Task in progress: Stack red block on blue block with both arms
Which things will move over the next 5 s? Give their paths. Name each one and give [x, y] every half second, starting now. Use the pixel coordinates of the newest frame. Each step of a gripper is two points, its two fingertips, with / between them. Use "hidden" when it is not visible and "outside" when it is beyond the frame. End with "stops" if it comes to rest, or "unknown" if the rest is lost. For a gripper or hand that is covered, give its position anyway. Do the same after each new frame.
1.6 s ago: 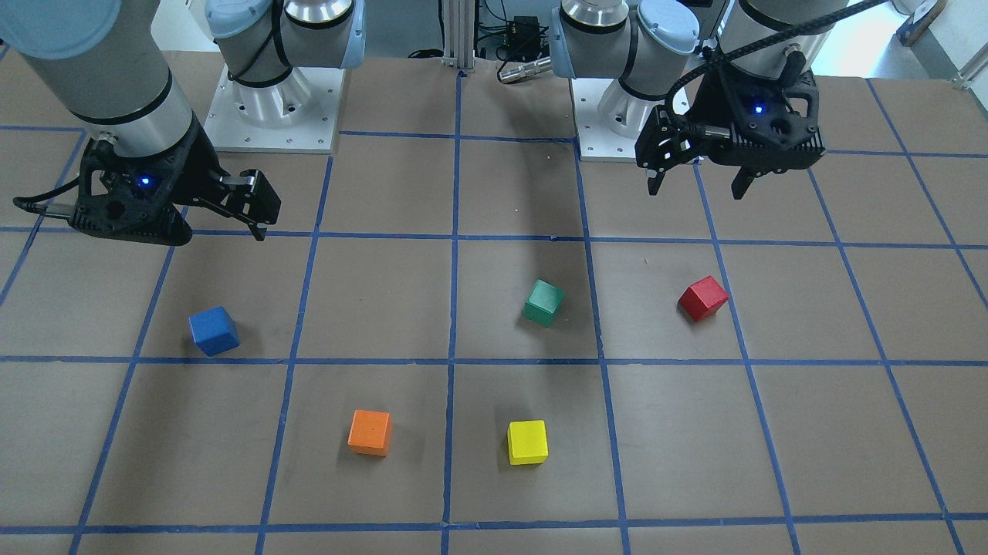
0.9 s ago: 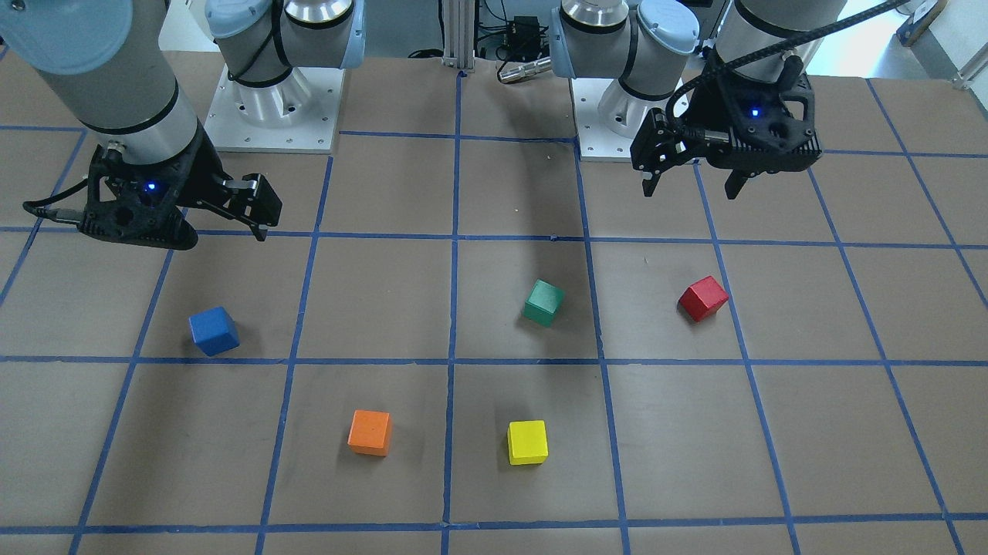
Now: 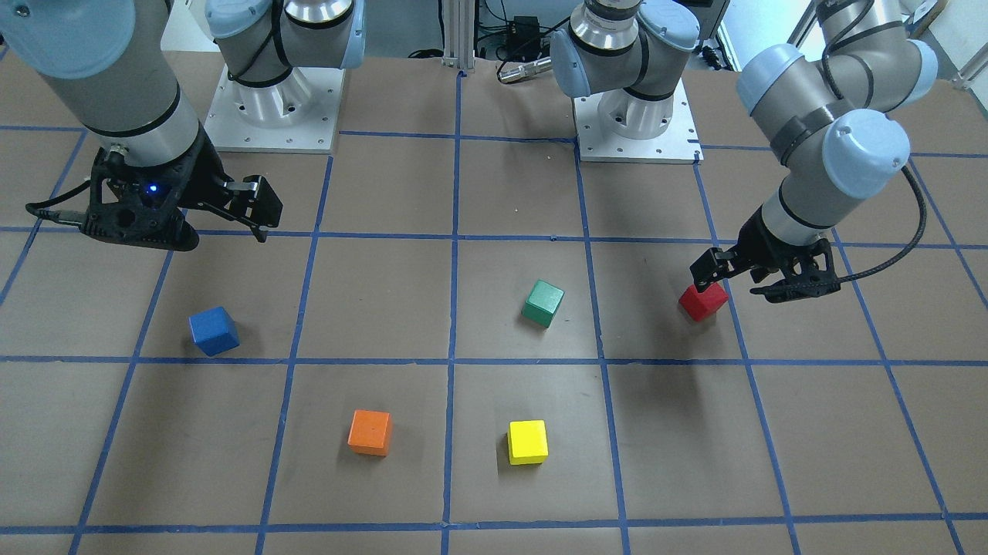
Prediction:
red block: [702, 298] [704, 300] [705, 303] [680, 310] [594, 326] [509, 342] [450, 354] [448, 357] stops
robot's left gripper: [750, 278]/[698, 287] [728, 288]/[682, 297] [722, 293]/[684, 300] [713, 305]/[683, 307] [634, 315]/[598, 311] [522, 338]/[487, 330] [474, 354]/[441, 348] [478, 355]/[428, 347] [582, 316]/[517, 303] [685, 237]/[613, 225] [708, 214]/[630, 204]
robot's right gripper: [262, 236]/[186, 227] [265, 237]/[188, 228] [264, 237]/[187, 228] [263, 238]/[187, 229] [261, 238]/[184, 229] [258, 238]/[182, 229] [260, 237]/[183, 229] [264, 239]/[189, 231] [277, 244]/[203, 239] [313, 293]/[241, 292] [403, 343]/[338, 336]

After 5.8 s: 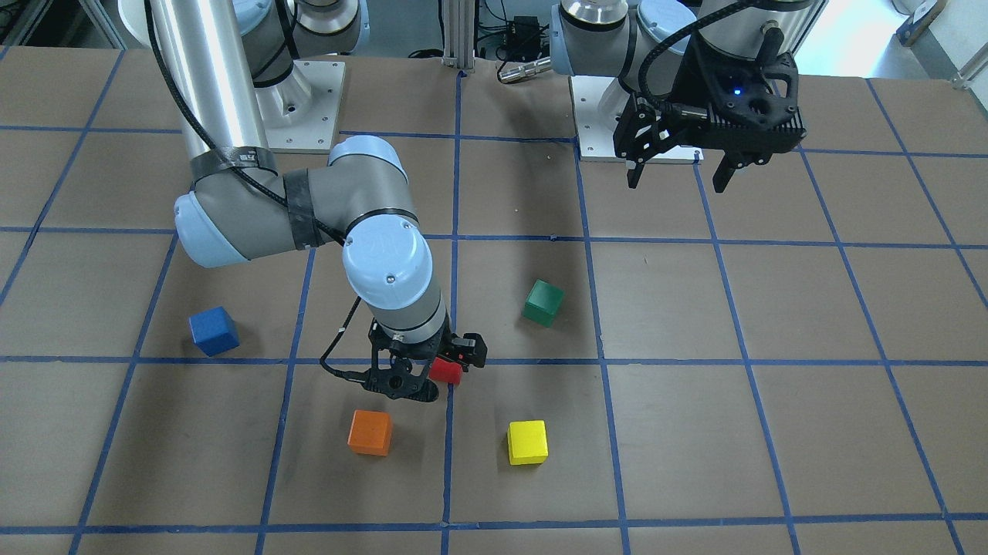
red block: [446, 365] [446, 366] [446, 366] [444, 367] [362, 352] [281, 334] [200, 314] [186, 316] [191, 323] [198, 322] [201, 319]
robot's right gripper: [463, 364]/[406, 353] [478, 366]/[423, 355] [470, 368]/[428, 359] [463, 367]/[431, 360] [400, 360]/[363, 353] [272, 327]/[231, 327] [203, 302]/[164, 311] [206, 312]/[169, 323] [208, 317]/[171, 328] [216, 315]/[179, 326] [220, 312]/[183, 324]

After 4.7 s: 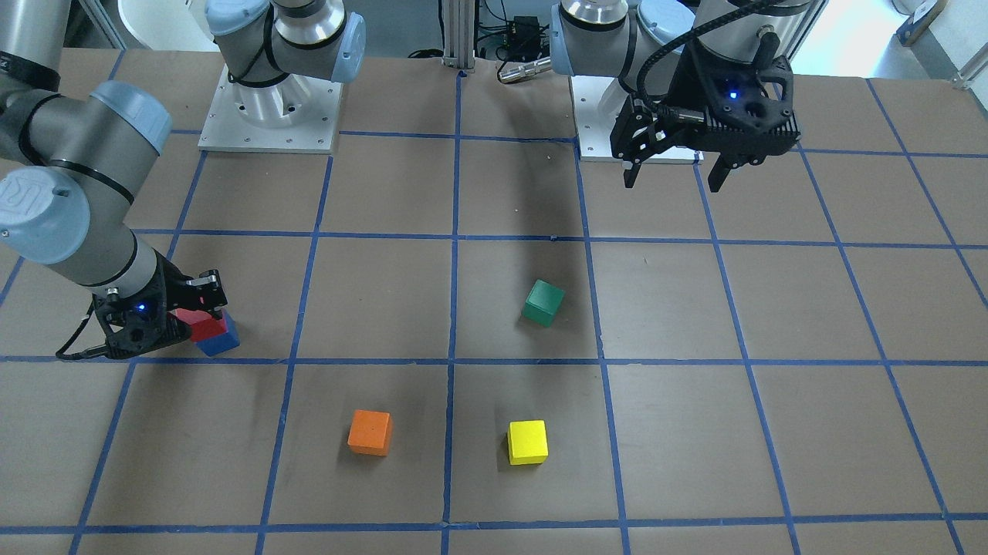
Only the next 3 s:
robot's right gripper: [218, 314]/[182, 325] [223, 311]/[171, 327] [202, 306]/[134, 324] [178, 236]/[100, 243] [233, 219]/[156, 218] [272, 203]/[195, 200] [267, 182]/[187, 178]

